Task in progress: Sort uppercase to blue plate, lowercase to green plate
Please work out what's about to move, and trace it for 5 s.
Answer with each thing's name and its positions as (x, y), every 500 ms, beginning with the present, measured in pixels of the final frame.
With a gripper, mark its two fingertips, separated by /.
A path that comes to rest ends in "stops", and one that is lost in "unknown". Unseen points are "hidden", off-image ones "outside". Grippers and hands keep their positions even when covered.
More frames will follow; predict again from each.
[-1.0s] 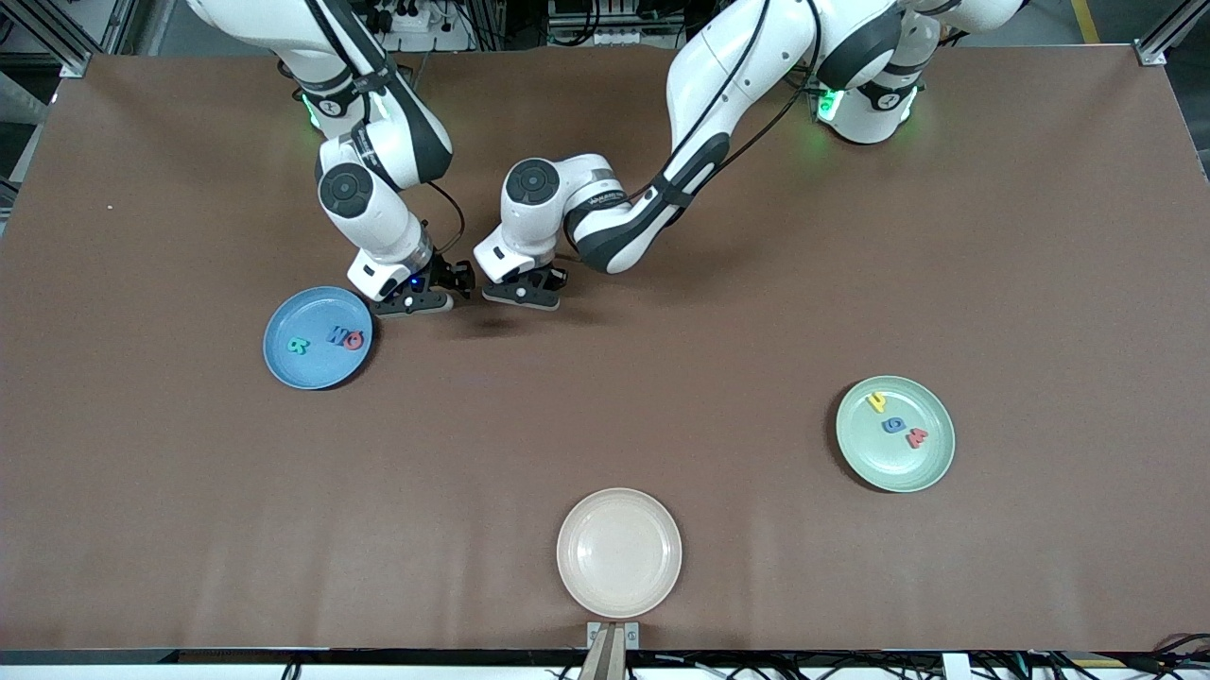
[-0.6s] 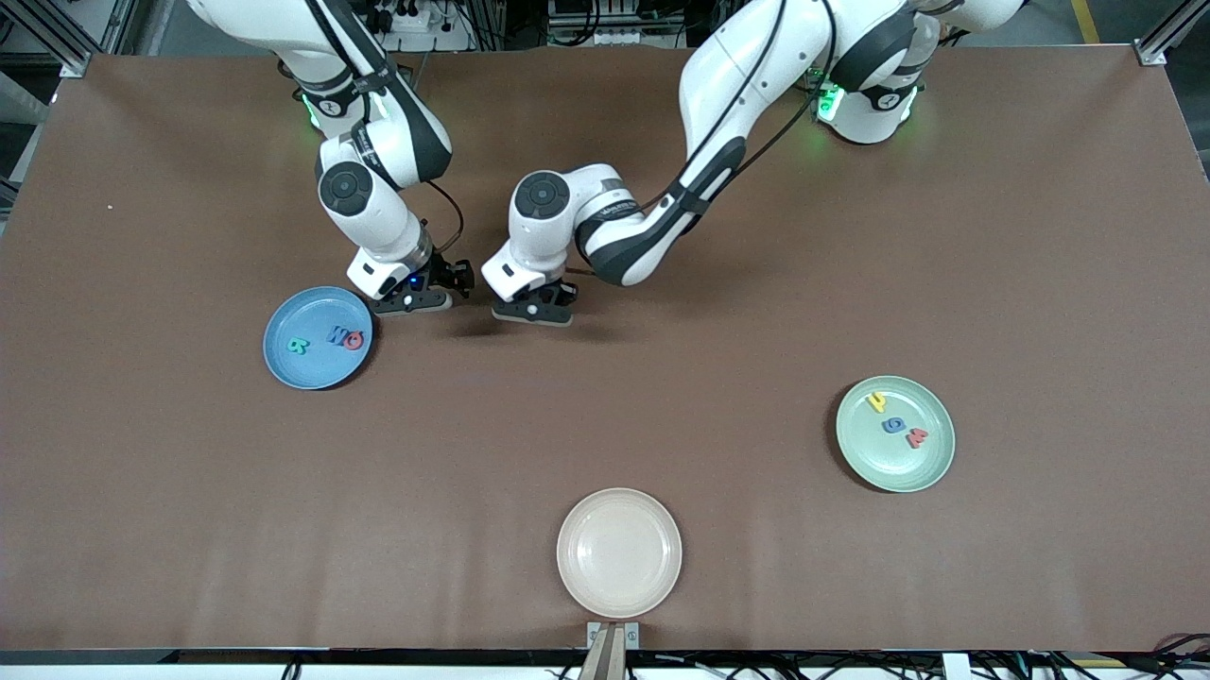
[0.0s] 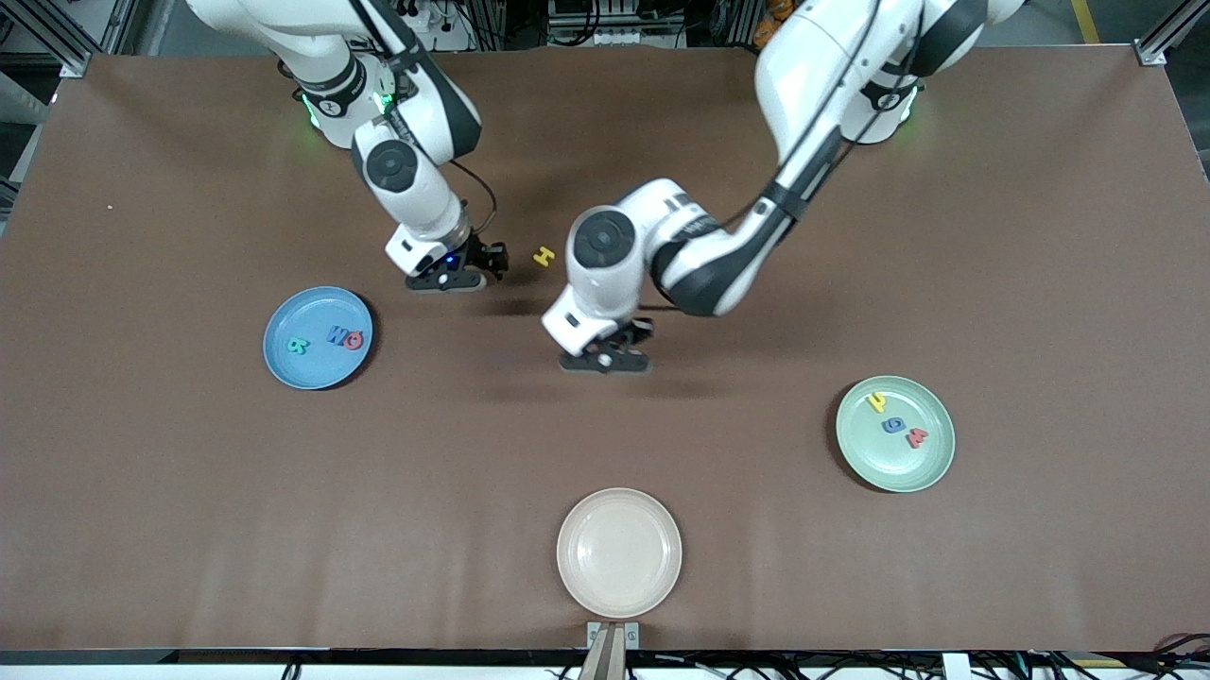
robot's left gripper: (599, 345)/(614, 346) (763, 413)/(780, 415) (854, 429)/(870, 433) (896, 438)/(937, 448) (953, 414)/(1023, 428) (1024, 335)/(1103, 345) (1025, 286)/(1107, 293) (1020, 268)/(1101, 269) (1037, 289)/(1116, 286) (1028, 303)/(1106, 302) (992, 312)/(1069, 315)
robot's right gripper: (465, 278)/(498, 276) (503, 250)/(535, 252) (513, 256)/(545, 261) (517, 258)/(551, 264) (523, 260)/(557, 266) (530, 255)/(564, 259) (535, 257)/(561, 259) (539, 258)/(560, 259) (541, 258)/(558, 259) (541, 258)/(558, 259) (525, 270)/(542, 270)

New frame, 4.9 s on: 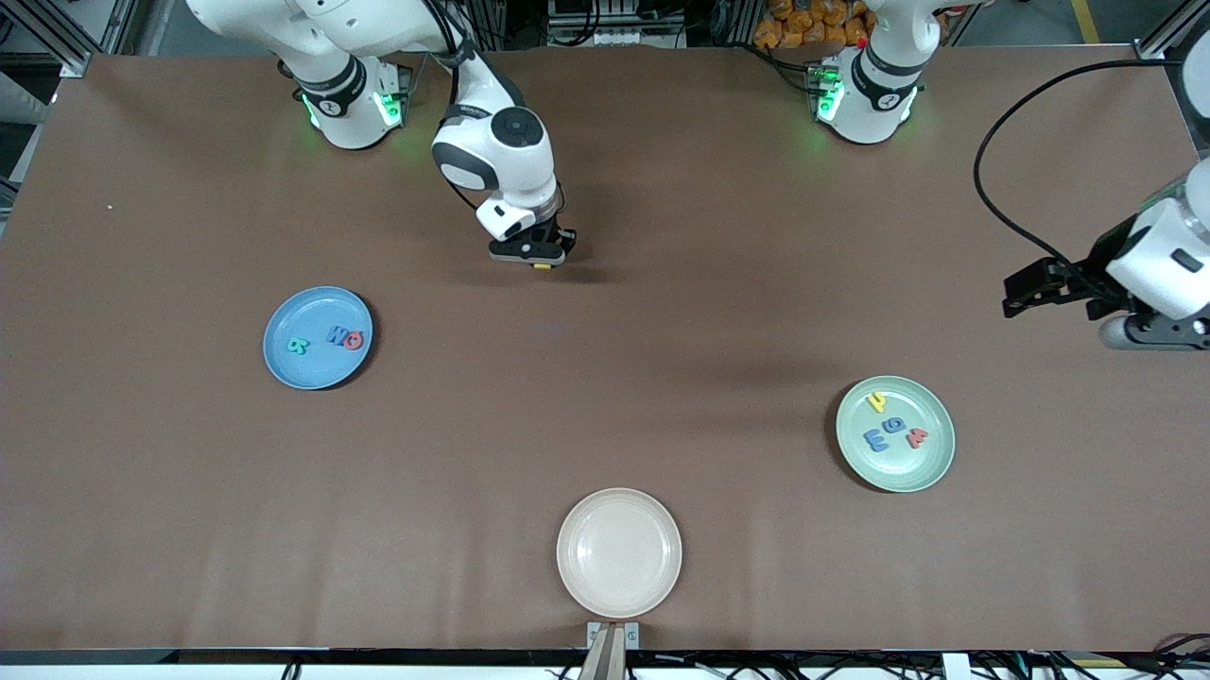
yellow letter H: (543, 261) hidden hidden hidden hidden hidden hidden hidden (329, 340) stops
robot's left gripper: (1009, 312)/(1086, 313) (981, 311)/(1058, 315) (996, 300)/(1075, 304) (1004, 290)/(1080, 296) (989, 286)/(1066, 293) (969, 280)/(1045, 288) (974, 281)/(1052, 288) (993, 284)/(1072, 289) stops
robot's right gripper: (534, 263)/(551, 264) (488, 289)/(506, 288) (429, 308)/(447, 303) (352, 329)/(369, 320) (323, 339)/(340, 329) (329, 353)/(346, 346) (328, 351)/(346, 344) (323, 344)/(342, 335) (297, 344)/(338, 324) (272, 356)/(318, 334) (244, 342)/(299, 328)

